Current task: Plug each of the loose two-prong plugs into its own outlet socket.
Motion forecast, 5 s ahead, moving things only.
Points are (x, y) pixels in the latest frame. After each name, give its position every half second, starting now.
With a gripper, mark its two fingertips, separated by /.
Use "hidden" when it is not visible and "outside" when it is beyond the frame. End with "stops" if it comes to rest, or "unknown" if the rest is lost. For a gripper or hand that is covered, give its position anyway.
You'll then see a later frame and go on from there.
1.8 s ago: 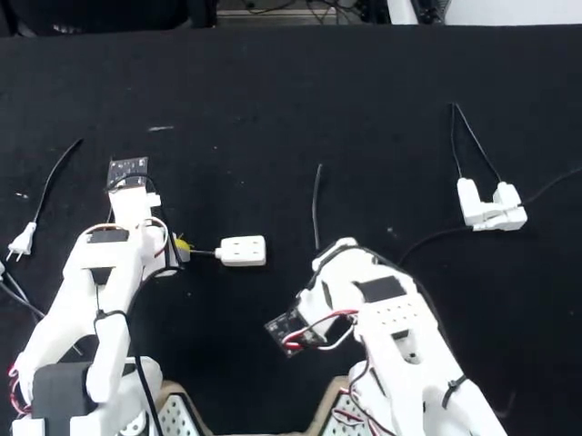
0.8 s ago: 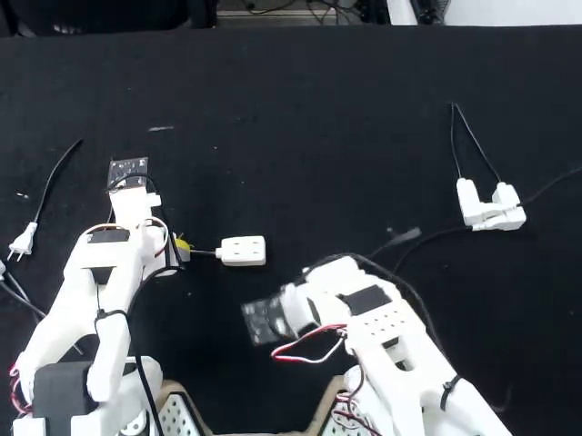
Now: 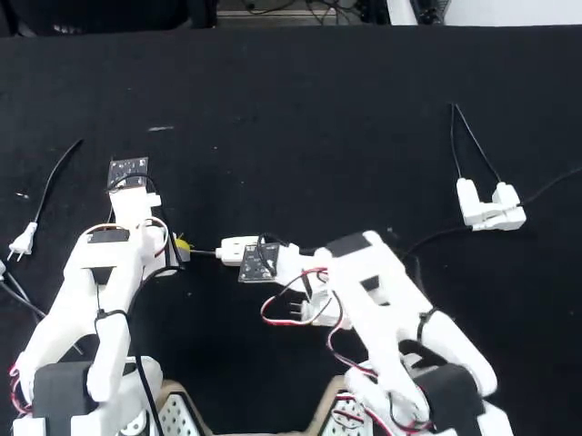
white two-prong plug with black cord: (315, 309) (315, 309) (316, 310) hidden hidden hidden hidden (244, 313) (254, 329) hidden hidden
left gripper: (189, 246)/(148, 249) (189, 246)/(148, 249) (189, 246)/(148, 249) (172, 234)/(131, 242) (160, 223)/(119, 231) (175, 228)/(129, 234) (185, 231)/(136, 236) (188, 234)/(139, 239) stops
right gripper: (315, 301)/(315, 317) (315, 301)/(315, 318) (316, 302)/(316, 318) (285, 267)/(280, 282) (247, 253)/(240, 268) (228, 263)/(221, 278) (226, 276)/(219, 291) (243, 301)/(236, 315) (258, 321)/(250, 336) (252, 311)/(244, 325) (241, 292)/(234, 307)

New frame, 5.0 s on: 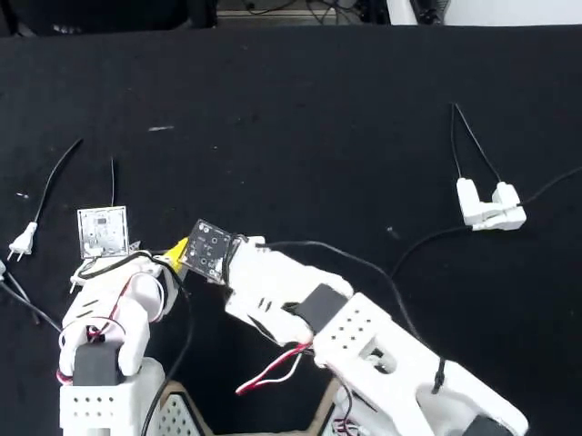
white two-prong plug with black cord: hidden hidden hidden (202, 282) (204, 279) (204, 278) (204, 278) (204, 278) (207, 274) (213, 269) (218, 264)
right gripper: (241, 292)/(234, 307) (229, 292)/(222, 307) (216, 284)/(208, 298) (208, 276)/(201, 291) (210, 273)/(202, 287) (209, 272)/(202, 286) (209, 272)/(202, 286) (209, 272)/(202, 286) (213, 268)/(206, 282) (218, 263)/(210, 278) (223, 258)/(215, 273)

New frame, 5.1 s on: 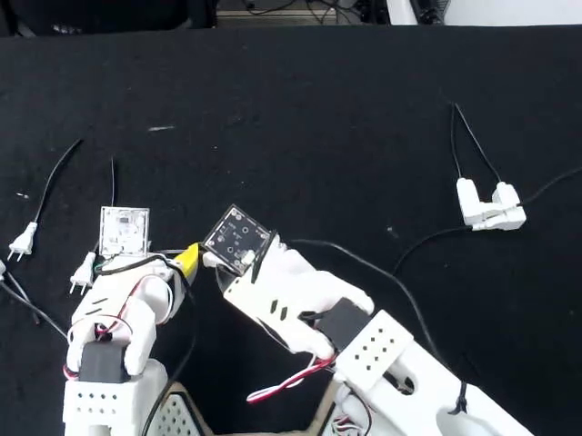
white two-prong plug with black cord: (219, 263) (233, 262) hidden hidden (316, 316) (312, 311) (307, 304) hidden hidden hidden hidden
left gripper: (198, 243)/(150, 242) (192, 242)/(144, 243) (190, 241)/(142, 243) (190, 241)/(142, 243) (190, 241)/(142, 243) (190, 241)/(142, 243) (190, 241)/(142, 243) (189, 241)/(142, 242) (200, 246)/(152, 241) (210, 250)/(162, 240) (210, 248)/(162, 239)
right gripper: (224, 257)/(216, 272) (238, 255)/(231, 270) (275, 280)/(267, 294) (311, 305)/(304, 320) (322, 311)/(316, 326) (315, 303)/(310, 318) (310, 296)/(305, 311) (260, 288)/(253, 302) (241, 278)/(234, 292) (236, 269)/(228, 284) (236, 266)/(228, 280)

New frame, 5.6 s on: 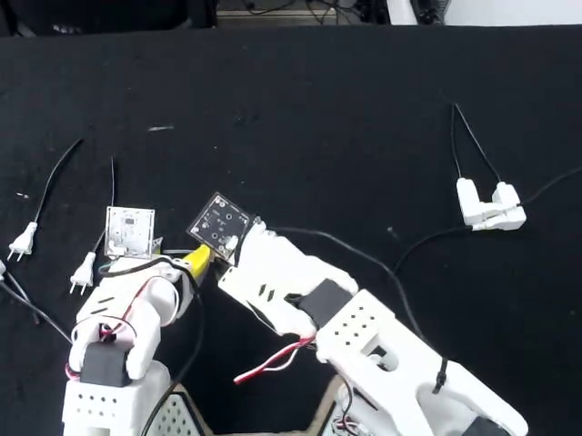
white two-prong plug with black cord: hidden hidden hidden (252, 247) (254, 244) (256, 239) (256, 239) (253, 240) (251, 241) (244, 245) (240, 249)
left gripper: (209, 245)/(162, 238) (203, 243)/(155, 240) (194, 239)/(145, 241) (182, 238)/(132, 243) stops
right gripper: (236, 262)/(227, 276) (245, 256)/(237, 270) (260, 242)/(253, 257) (258, 239)/(253, 254) (255, 235)/(253, 250) (257, 230)/(256, 245) (257, 230)/(255, 245) (254, 231)/(252, 246) (252, 232)/(250, 248) (244, 236)/(243, 252) (241, 240)/(239, 255)

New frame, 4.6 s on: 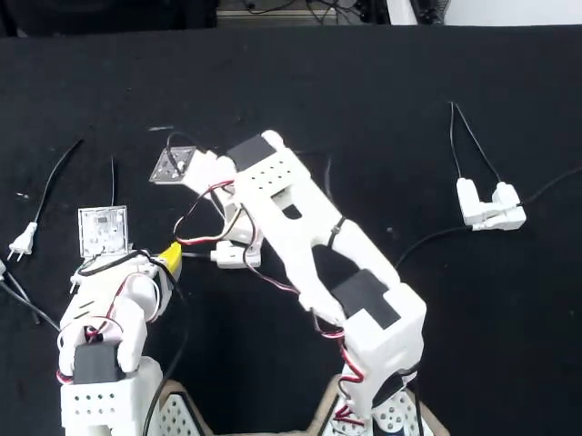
white two-prong plug with black cord: (242, 246) (239, 250) (237, 255) (233, 268) (229, 277) (237, 267) (312, 224) (408, 179) (425, 179) (433, 180) (436, 179)
white outlet socket with black cord: (236, 254) (233, 256) (231, 261) (227, 271) (224, 280) (232, 269) (306, 223) (405, 177) (423, 177) (431, 177) (434, 176)
left gripper: (180, 240)/(131, 244) (180, 240)/(131, 244) (180, 240)/(131, 244) (144, 233)/(97, 247) (116, 227)/(71, 250) stops
right gripper: (243, 237)/(241, 253) (240, 241)/(238, 256) (238, 247)/(236, 262) (233, 260)/(232, 275) (229, 269)/(229, 285) (238, 260)/(236, 275) (317, 219)/(307, 229) (417, 178)/(401, 182) (434, 177)/(418, 181) (442, 179)/(426, 181) (445, 178)/(429, 181)

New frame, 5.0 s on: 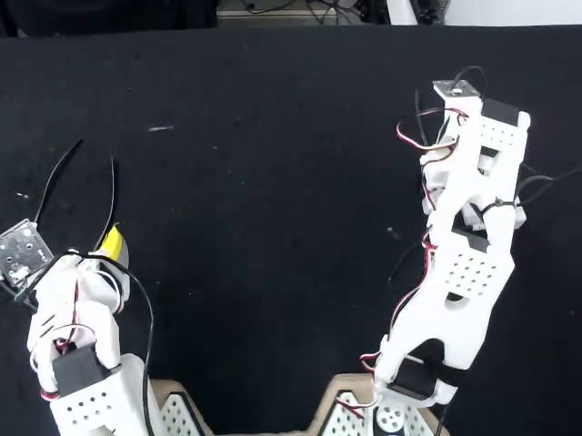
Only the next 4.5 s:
white two-prong plug with black cord: (436, 179) (440, 191) hidden hidden (444, 194) stops
white outlet socket with black cord: (434, 176) (437, 192) (437, 193) hidden (437, 193) stops
left gripper: (115, 227)/(71, 250) (115, 227)/(71, 250) (114, 224)/(70, 249) (111, 219)/(68, 248) (117, 217)/(73, 245) (120, 209)/(77, 236) (104, 218)/(62, 242) (84, 231)/(44, 251) (13, 226)/(0, 254) outside
right gripper: (445, 178)/(429, 181) (465, 188)/(431, 190) (427, 161)/(392, 166) (354, 182)/(322, 195) (292, 211)/(262, 229) (289, 220)/(260, 239) (284, 224)/(256, 243) (277, 227)/(250, 248) stops

